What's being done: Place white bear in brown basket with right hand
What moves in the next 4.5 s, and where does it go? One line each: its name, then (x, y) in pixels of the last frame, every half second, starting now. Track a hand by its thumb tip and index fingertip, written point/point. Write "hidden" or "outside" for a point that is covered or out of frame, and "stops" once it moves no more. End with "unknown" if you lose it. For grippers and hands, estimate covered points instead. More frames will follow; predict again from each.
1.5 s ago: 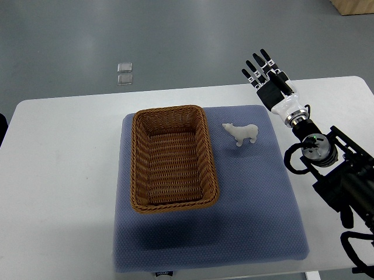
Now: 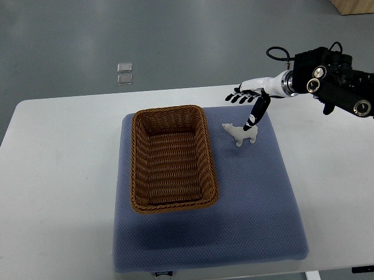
white toy bear: (241, 134) (241, 134) (241, 131) (225, 120) (182, 102) (154, 133) (158, 152) (154, 160) stops
black and white robot hand: (245, 128)/(227, 99) (242, 140)/(226, 114) (242, 141)/(232, 122) (223, 130)/(217, 115) (182, 113)/(172, 102) (154, 144)/(146, 126) (159, 162)/(151, 144) (165, 168)/(143, 139) (170, 101)/(161, 63) (250, 74)/(242, 46)

